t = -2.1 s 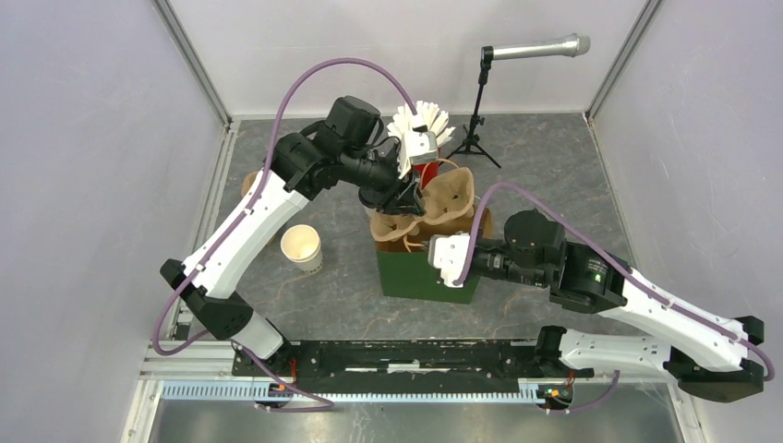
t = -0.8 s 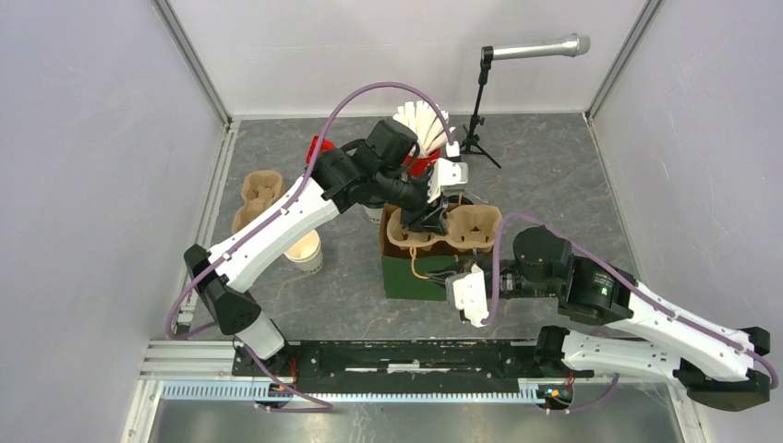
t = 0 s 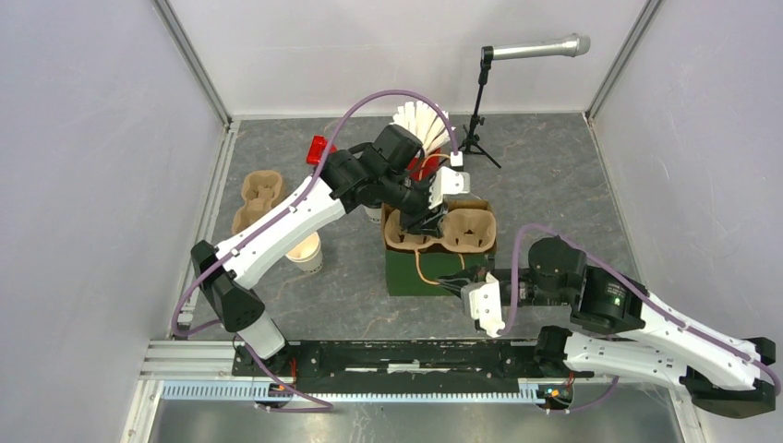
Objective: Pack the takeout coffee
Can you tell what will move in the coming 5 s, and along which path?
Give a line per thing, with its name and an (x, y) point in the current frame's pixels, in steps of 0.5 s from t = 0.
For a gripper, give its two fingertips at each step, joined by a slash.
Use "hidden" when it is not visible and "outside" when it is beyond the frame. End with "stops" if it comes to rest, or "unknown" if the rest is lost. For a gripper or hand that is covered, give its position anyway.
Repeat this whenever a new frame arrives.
robot's left gripper: (442, 224)/(442, 235) (439, 233)/(439, 243) (440, 218)/(441, 245) (436, 200)/(445, 236) (379, 175)/(413, 194) (297, 200)/(336, 197) (336, 195)/(367, 190) (348, 187)/(369, 184) (356, 186)/(372, 185) stops
robot's right gripper: (434, 282)/(434, 282) (432, 282)/(432, 282) (434, 276)/(434, 272) (435, 283)/(440, 249) (426, 265)/(444, 219) (432, 216)/(465, 185) (437, 210)/(472, 182) (462, 212)/(500, 193) (466, 213)/(504, 195) stops

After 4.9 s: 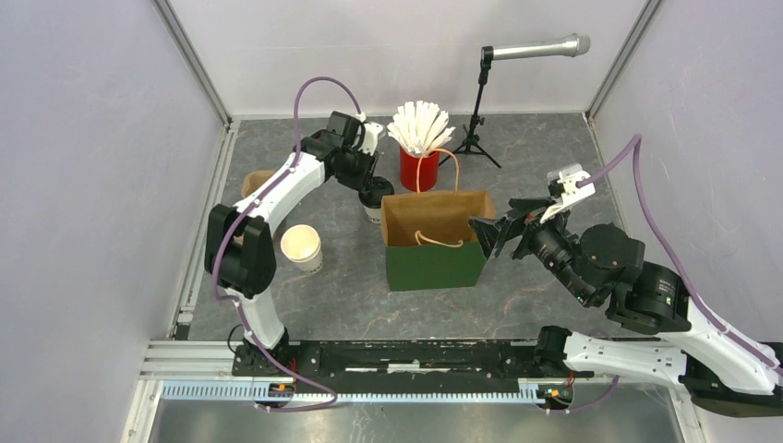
green paper bag: (436, 240) (436, 240) (436, 240) (436, 240) (436, 240) (436, 240) (436, 240) (433, 243) (429, 249) (423, 256) (414, 268)
white coffee cup with black lid: (376, 199) (379, 201) (379, 202) (376, 207) (367, 236) (361, 276) (364, 286) (365, 292) (365, 295) stops
robot's left gripper: (362, 185)/(369, 188) (366, 186)/(368, 187) (369, 186)/(372, 187) (366, 191)/(367, 192) (350, 215)/(352, 216) (347, 261)/(349, 262) (353, 271)/(354, 272) (349, 285)/(351, 285) (332, 263)/(365, 267) (268, 209)/(307, 205) (284, 221)/(321, 222)
robot's right gripper: (468, 216)/(506, 200) (469, 217)/(507, 201) (472, 219)/(509, 204) (473, 224)/(510, 209) (462, 226)/(500, 207) (436, 238)/(469, 208) (430, 239)/(461, 208) (436, 236)/(467, 204) (409, 254)/(436, 221) (335, 294)/(360, 257) (367, 287)/(394, 252)

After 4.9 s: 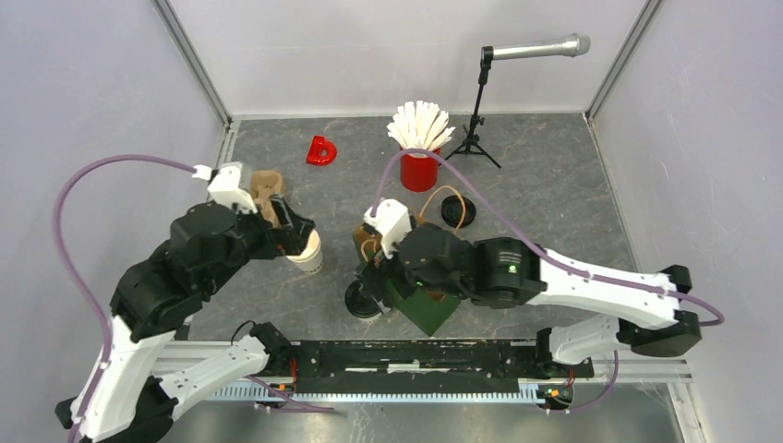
green paper bag: (414, 268) (414, 264) (420, 263) (426, 262) (432, 261) stops
robot's left gripper: (274, 222)/(312, 220) (344, 208)/(373, 218) (378, 212)/(378, 212) (407, 201)/(407, 201) (375, 189)/(408, 189) (265, 160)/(303, 150) (242, 192)/(281, 182) (248, 192)/(286, 183) (246, 196)/(284, 188) stops
robot's right gripper: (362, 288)/(390, 254) (385, 283)/(412, 249) (422, 250)/(451, 219) (416, 241)/(448, 208) (353, 269)/(381, 230) (317, 305)/(337, 269) (348, 311)/(370, 277) (355, 306)/(375, 273) (357, 310)/(376, 277) stops

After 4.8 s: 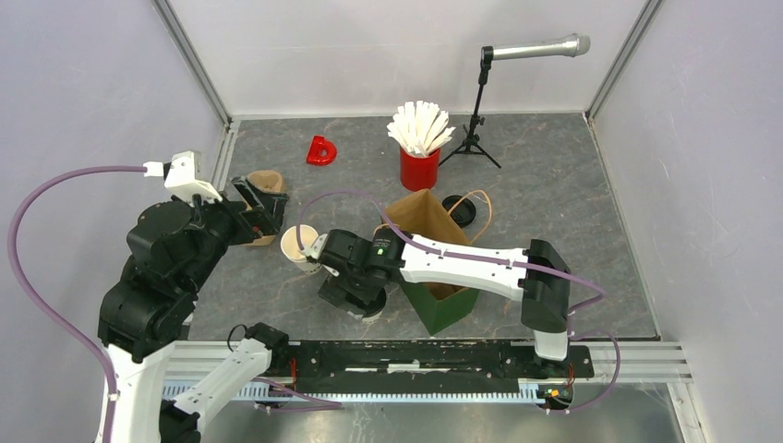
green paper bag: (432, 261) (432, 261) (432, 261) (434, 261) (434, 261) (434, 261) (441, 260) (460, 258) (454, 262) (446, 266) (444, 260)
brown pulp cup carrier: (432, 272) (432, 272) (432, 272) (432, 272) (432, 272) (432, 272) (432, 272) hidden (448, 277) (446, 276) (444, 270)
white coffee cup with black lid: (365, 299) (365, 299) (363, 299) (339, 279) (382, 215) (411, 220) (433, 234) (451, 235) (437, 248) (425, 257) (423, 258)
robot's left gripper: (247, 201)/(285, 193) (246, 201)/(284, 194) (241, 207)/(280, 198) (237, 196)/(276, 187) (284, 174)/(317, 167) (365, 168)/(385, 167) (390, 205)/(406, 208) (399, 243)/(412, 248) (392, 193)/(420, 196) (396, 216)/(416, 225) (400, 226)/(400, 226)
robot's right gripper: (355, 312)/(373, 279) (355, 311)/(373, 279) (354, 310)/(370, 281) (340, 289)/(360, 259) (393, 213)/(419, 189) (433, 220)/(464, 201) (433, 244)/(464, 221) (456, 236)/(487, 211) (438, 260)/(460, 231) (427, 270)/(445, 241) (430, 270)/(447, 239)

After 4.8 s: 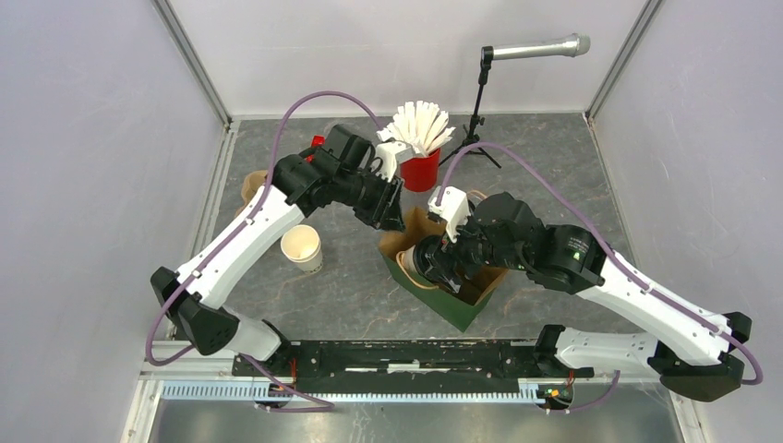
green paper bag: (444, 266) (444, 249) (443, 232) (439, 245) (439, 257) (439, 258) (436, 257) stops
brown pulp cup carrier: (445, 275) (442, 259) (439, 242) (436, 239) hidden hidden hidden hidden hidden hidden hidden
white coffee cup with black lid: (423, 258) hidden hidden (434, 244) hidden hidden hidden hidden hidden hidden hidden
robot's left gripper: (397, 225)/(404, 229) (404, 222)/(404, 222) (401, 215)/(401, 215) (373, 240)/(388, 246) (378, 259)/(397, 266) (369, 260)/(388, 265) (380, 266)/(380, 266) (384, 268)/(385, 268) (378, 275)/(390, 278) (384, 276)/(384, 276) (387, 279)/(387, 279)
robot's right gripper: (427, 272)/(444, 241) (436, 250)/(455, 218) (438, 238)/(456, 204) (429, 269)/(442, 235) (416, 272)/(430, 238) (418, 276)/(432, 242) (416, 280)/(427, 243) (418, 285)/(418, 249) (415, 286)/(416, 250) (421, 284)/(420, 249) (424, 280)/(419, 246)

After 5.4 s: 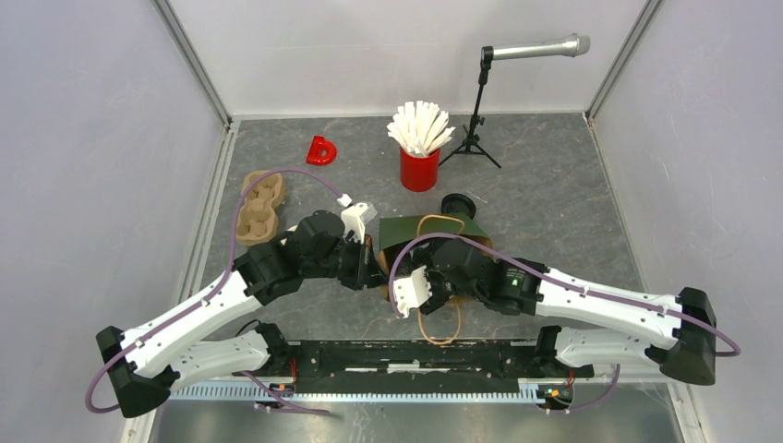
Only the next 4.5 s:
robot's right gripper: (429, 275)/(422, 242) (431, 275)/(422, 241) (435, 275)/(428, 237) (425, 270)/(417, 234) (412, 282)/(401, 245) (406, 282)/(396, 247) (407, 278)/(399, 248) (416, 274)/(410, 243) stops

